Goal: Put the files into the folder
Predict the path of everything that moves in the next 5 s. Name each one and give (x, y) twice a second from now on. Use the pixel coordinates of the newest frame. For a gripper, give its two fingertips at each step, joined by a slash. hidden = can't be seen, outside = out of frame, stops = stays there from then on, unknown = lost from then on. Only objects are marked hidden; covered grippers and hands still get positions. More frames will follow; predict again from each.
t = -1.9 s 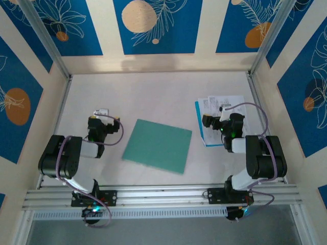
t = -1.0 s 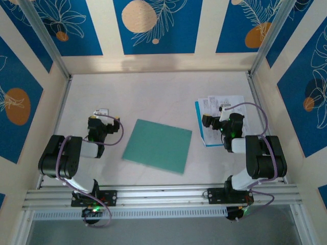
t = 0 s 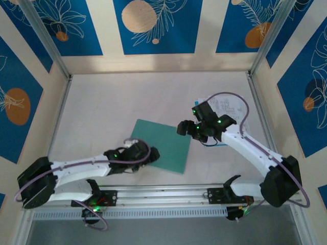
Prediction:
green folder: (157, 146) (157, 146) (158, 145) (160, 142) (161, 140) (160, 142) (166, 138) (171, 133) stops
robot's left gripper: (142, 161)/(156, 153) (143, 168)/(152, 160) (143, 167)/(149, 160) (139, 154)/(145, 148) (136, 149)/(142, 142) (136, 147)/(144, 141) (145, 124)/(154, 118) (141, 118)/(151, 111) (147, 155)/(157, 148) (149, 155)/(159, 148) (149, 156)/(159, 149)
robot's right gripper: (180, 131)/(194, 136) (178, 142)/(191, 145) (177, 125)/(188, 130) (173, 116)/(184, 121) (175, 123)/(186, 128) (174, 134)/(185, 139) (174, 144)/(186, 150) (181, 137)/(192, 144) (181, 139)/(192, 145) (179, 140)/(190, 146) (178, 140)/(188, 145)

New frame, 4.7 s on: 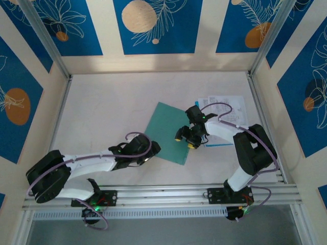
robot's left gripper: (149, 156)/(158, 149) (149, 156)/(159, 150) (149, 156)/(159, 149) (148, 158)/(157, 150) (152, 154)/(158, 147) (155, 153)/(159, 148) (159, 152)/(161, 149) (161, 149)/(161, 149) (163, 148)/(163, 148) (163, 148)/(163, 148) (158, 152)/(165, 146)
robot's right gripper: (178, 140)/(188, 145) (178, 140)/(188, 145) (179, 141)/(189, 146) (179, 141)/(189, 146) (179, 141)/(189, 146) (178, 141)/(188, 146) (177, 139)/(187, 145) (175, 138)/(186, 144) (179, 133)/(187, 140) (184, 136)/(185, 137) (182, 132)/(183, 133)

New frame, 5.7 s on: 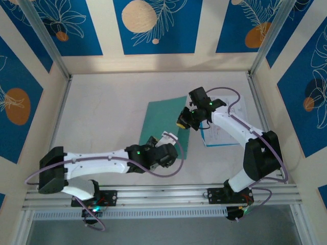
green folder: (165, 129) (165, 129) (165, 129) (166, 130) (163, 132) (154, 133) (142, 135) stops
robot's left gripper: (158, 141)/(172, 152) (162, 136)/(173, 146) (167, 138)/(167, 138) (163, 137)/(163, 137) (156, 137)/(156, 137) (128, 139)/(129, 138) (84, 153)/(96, 144) (131, 140)/(141, 139) (164, 140)/(171, 140) (164, 143)/(169, 143) (164, 143)/(169, 143)
robot's right gripper: (178, 125)/(178, 125) (178, 124)/(178, 124) (177, 124)/(177, 124) (185, 112)/(193, 120) (178, 143)/(179, 144) (174, 143)/(174, 143) (174, 143)/(174, 143) (175, 127)/(181, 129) (206, 130)/(210, 133) (201, 122)/(203, 124) (198, 122)/(200, 123)

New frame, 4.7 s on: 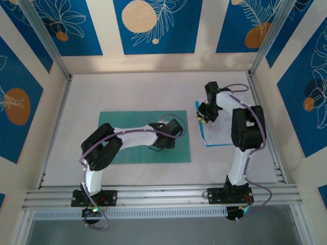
green folder: (143, 137) (143, 137) (143, 137) (144, 136) (144, 136) (144, 136) (146, 135) (147, 136) (148, 136) (155, 132) (160, 132)
white printed sheet: (228, 119) (227, 120) (224, 121) (220, 122) (217, 123) (218, 123) (217, 123) (217, 123) (208, 125) (199, 127) (195, 128)
paper stack with blue backing: (220, 122) (218, 123) (215, 125) (211, 127) (209, 128) (209, 127) (209, 127) (209, 127) (204, 128) (197, 126) (194, 126)
robot's left gripper: (164, 143)/(169, 143) (164, 143)/(169, 143) (164, 143)/(169, 143) (166, 142)/(171, 142) (165, 142)/(170, 142) (166, 141)/(171, 141) (169, 139)/(174, 140) (170, 137)/(180, 138) (137, 135)/(147, 133) (145, 135)/(153, 135) (152, 133)/(161, 134)
robot's right gripper: (200, 119)/(202, 121) (198, 122)/(199, 123) (194, 127)/(195, 128) (190, 130)/(191, 131) (185, 132)/(187, 133) (196, 118)/(197, 119) (235, 125)/(236, 127) (236, 130)/(237, 131) (226, 131)/(227, 132) (217, 133)/(218, 133) (213, 134)/(214, 135)

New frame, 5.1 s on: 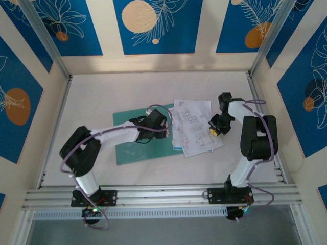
white printed sheet: (195, 128) (195, 128) (195, 128) (195, 128) (195, 128) (195, 128) (195, 128) (189, 127) (161, 132) (155, 133) (151, 134)
robot's left gripper: (153, 132)/(163, 132) (173, 145)/(183, 144) (178, 146)/(188, 145) (180, 146)/(188, 145) (181, 146)/(188, 145) (182, 146)/(188, 146) (185, 145)/(186, 145) (178, 143)/(178, 143) (148, 147)/(148, 147) (136, 149)/(136, 149) (136, 149)/(136, 149)
robot's right gripper: (213, 133)/(214, 134) (208, 127)/(210, 130) (207, 133)/(209, 135) (207, 134)/(209, 136) (207, 134)/(209, 136) (207, 134)/(209, 136) (207, 134)/(209, 136) (205, 120)/(213, 128) (188, 124)/(196, 129) (168, 123)/(176, 126) (161, 126)/(169, 128)

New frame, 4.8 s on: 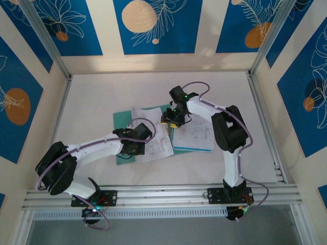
white printed sheet: (151, 134) (152, 133) (153, 133) (154, 133) (153, 133) (159, 126) (169, 118) (169, 121) (162, 124) (158, 127) (154, 127)
robot's left gripper: (136, 149)/(136, 149) (137, 149)/(137, 149) (138, 148)/(138, 148) (138, 148)/(138, 148) (138, 148)/(138, 148) (121, 148)/(127, 147) (114, 160)/(115, 159) (116, 159)/(116, 159) (115, 158)/(115, 158) stops
robot's right gripper: (163, 124)/(170, 126) (162, 129)/(169, 131) (162, 130)/(169, 132) (159, 130)/(165, 133) (160, 140)/(161, 141) (169, 131)/(170, 131) (179, 127)/(180, 127) (177, 131)/(178, 131) (172, 133)/(173, 133) (168, 134)/(168, 134) (161, 134)/(162, 134)

